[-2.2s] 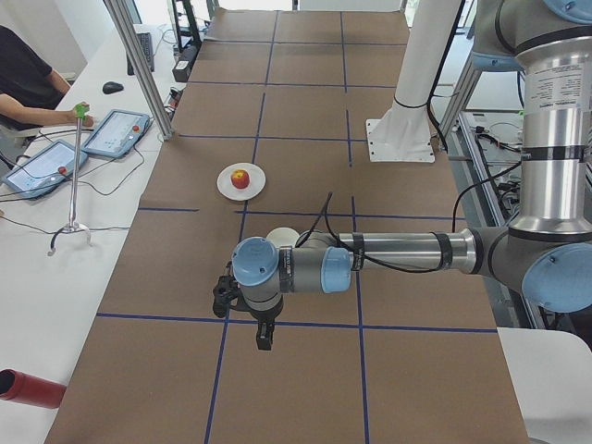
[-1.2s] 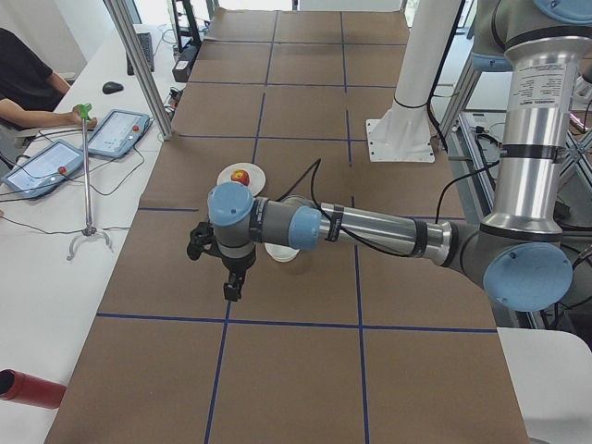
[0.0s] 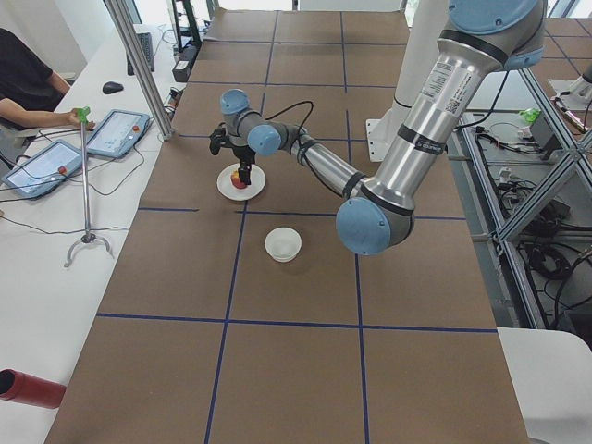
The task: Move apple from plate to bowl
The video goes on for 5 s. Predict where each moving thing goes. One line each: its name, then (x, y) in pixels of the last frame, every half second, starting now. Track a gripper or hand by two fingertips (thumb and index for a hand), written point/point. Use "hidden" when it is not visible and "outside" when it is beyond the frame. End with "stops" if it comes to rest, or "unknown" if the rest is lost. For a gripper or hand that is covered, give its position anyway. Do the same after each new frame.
red-yellow apple: (240, 179) (240, 179) (240, 179) (240, 179) (240, 179) (235, 176) (231, 174) (251, 198) (272, 225) (278, 238) (279, 239)
black robot gripper: (245, 185)/(246, 176) (239, 184)/(241, 175) (234, 183)/(237, 174) (235, 183)/(238, 173) (238, 189)/(241, 178) (234, 187)/(237, 176) (230, 185)/(233, 174) (250, 210)/(252, 198) (273, 238)/(274, 225) (280, 251)/(281, 237) (283, 251)/(283, 237)
human hand: (83, 111)/(92, 120) (82, 110)/(90, 119) (79, 110)/(87, 118) (75, 109)/(82, 117) (86, 112)/(93, 108) (82, 102)/(89, 100) (77, 91)/(84, 91) (78, 93)/(84, 97) (80, 96)/(86, 103) (91, 106)/(96, 101) (90, 103)/(97, 100)

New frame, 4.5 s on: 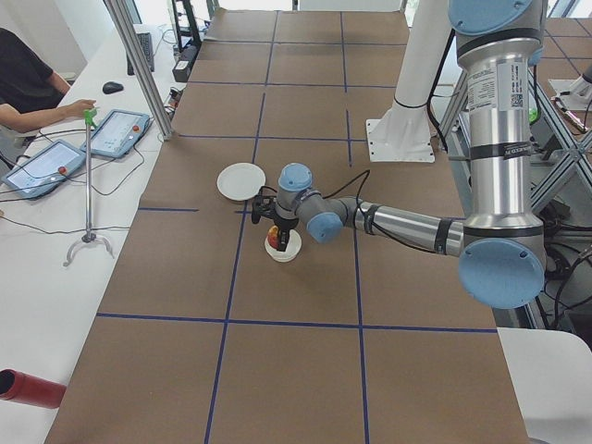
black robot gripper: (280, 251)/(281, 237) (283, 251)/(283, 237) (285, 252)/(286, 238) (286, 252)/(286, 239) (271, 249)/(273, 237) (257, 248)/(260, 237) (249, 266)/(251, 255) (241, 316)/(243, 306) (255, 333)/(256, 323) (265, 344)/(265, 334) (265, 343)/(265, 333)
human hand: (91, 106)/(96, 101) (90, 103)/(97, 100) (90, 101)/(97, 99) (89, 98)/(97, 98) (85, 94)/(91, 98) (81, 90)/(85, 98) (82, 90)/(85, 98) (83, 90)/(86, 98) stops

